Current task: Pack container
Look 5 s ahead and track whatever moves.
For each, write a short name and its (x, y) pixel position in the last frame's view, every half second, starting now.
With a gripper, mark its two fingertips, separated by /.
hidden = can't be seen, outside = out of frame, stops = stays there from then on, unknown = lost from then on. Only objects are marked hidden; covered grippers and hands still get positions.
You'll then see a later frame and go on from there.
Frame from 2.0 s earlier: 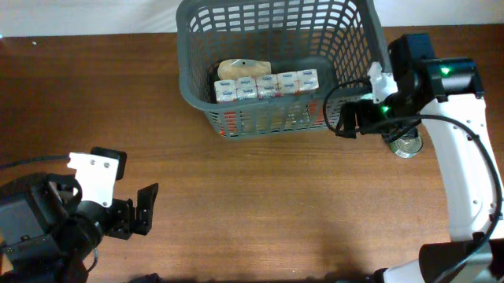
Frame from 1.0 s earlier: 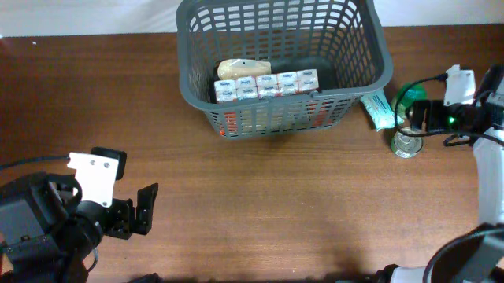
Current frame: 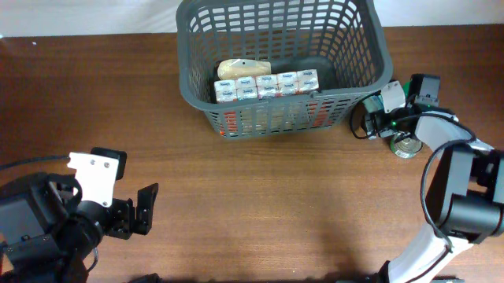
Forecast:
teal packet: (381, 109) (381, 109) (382, 108) (418, 74) (393, 35) (369, 26) (345, 63) (332, 85) stops
robot's right gripper: (364, 123)/(395, 114) (377, 119)/(386, 116) (384, 122)/(385, 122) (425, 96)/(425, 96) (418, 22)/(418, 22) (364, 34)/(364, 34) (349, 33)/(395, 29) (465, 41)/outside (434, 69)/(474, 80) (395, 82)/(429, 90) (391, 92)/(424, 100)

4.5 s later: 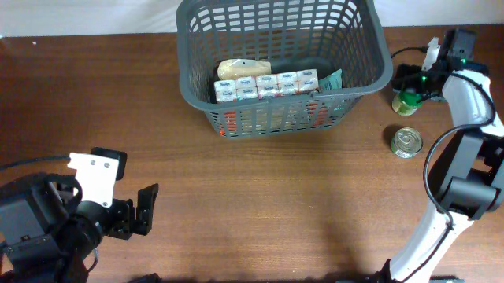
jar with green lid: (409, 97) (409, 97) (408, 97) (408, 97) (407, 97) (424, 77) hidden hidden hidden (313, 61) (313, 61)
robot's right gripper: (395, 82)/(429, 90) (391, 92)/(424, 100) (393, 94)/(418, 100) (396, 94)/(416, 99) (397, 94)/(416, 99) (409, 78)/(429, 84) outside outside (326, 19)/(348, 16) (338, 2)/outside (492, 22)/outside

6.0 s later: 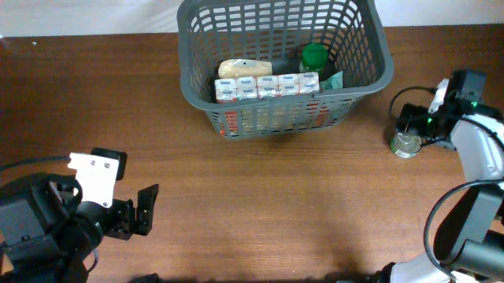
robot's right gripper: (399, 123)/(435, 136) (392, 135)/(427, 147) (391, 136)/(425, 148) (388, 140)/(421, 152) (389, 136)/(422, 148) (391, 137)/(420, 147) (394, 138)/(417, 146) (394, 138)/(416, 146) (395, 138)/(416, 145) (431, 92)/(457, 102) outside

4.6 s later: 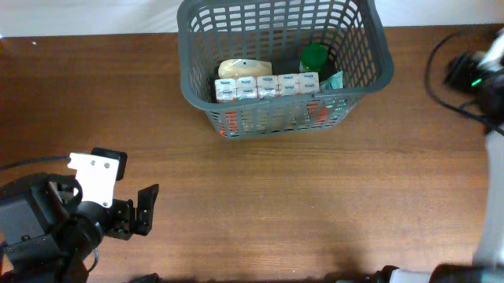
small tin can: hidden hidden hidden (321, 64) (325, 85) stops
robot's right gripper: (457, 63)/(486, 73) outside (317, 9)/(344, 7) (308, 14)/(350, 9) (366, 29)/(426, 23) (372, 145)/(425, 142) (367, 214)/(413, 211) (368, 205)/(415, 203) (350, 189)/(394, 179) (345, 189)/(386, 179) (345, 189)/(386, 179)

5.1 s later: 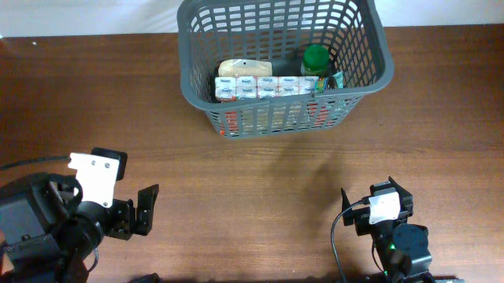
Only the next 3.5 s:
robot's left gripper: (106, 179)/(156, 188) (102, 188)/(156, 198) (116, 183)/(165, 190) (136, 187)/(178, 192) stops

